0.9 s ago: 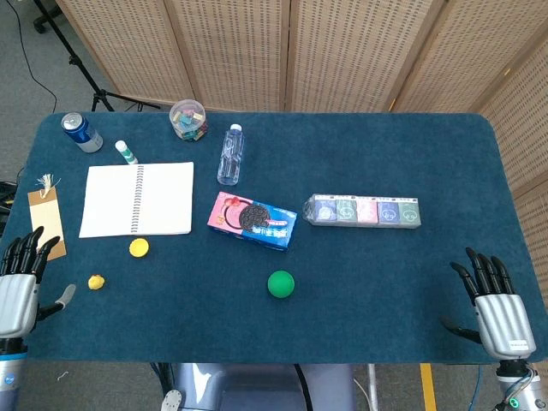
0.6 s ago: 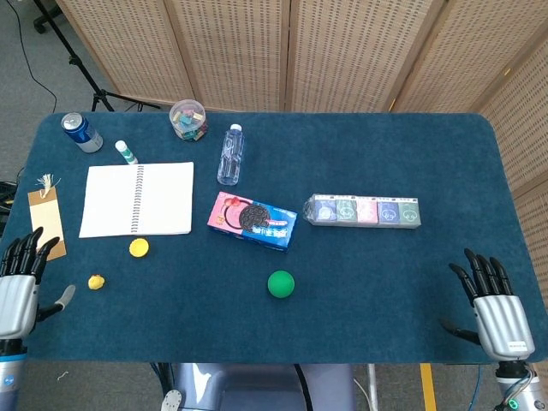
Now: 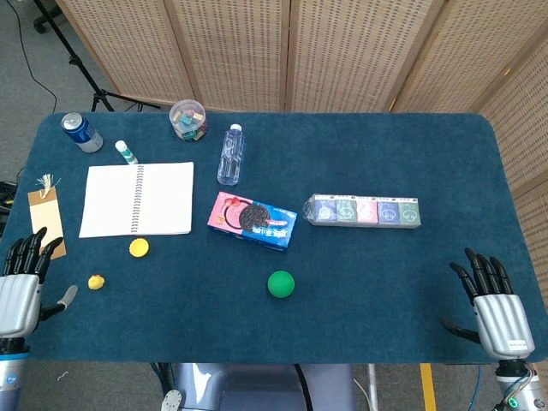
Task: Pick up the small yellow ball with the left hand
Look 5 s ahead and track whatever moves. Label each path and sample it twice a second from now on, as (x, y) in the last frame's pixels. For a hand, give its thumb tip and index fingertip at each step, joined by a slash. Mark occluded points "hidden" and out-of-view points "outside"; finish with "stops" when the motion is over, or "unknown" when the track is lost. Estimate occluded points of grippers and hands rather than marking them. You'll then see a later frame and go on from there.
small yellow ball: (96, 282) (96, 282) (96, 282) (96, 282) (96, 282) (96, 282) (96, 280) (103, 264) (124, 248) (132, 247) (137, 247)
left robot hand: (75, 287)/(62, 239) (75, 289)/(67, 242) (74, 288)/(75, 258) (82, 290)/(84, 266) (90, 292)/(93, 271) (93, 290)/(96, 274) (94, 288)/(95, 273) (101, 272)/(102, 257) (123, 256)/(123, 241) (132, 255)/(132, 240) (136, 256)/(136, 231)

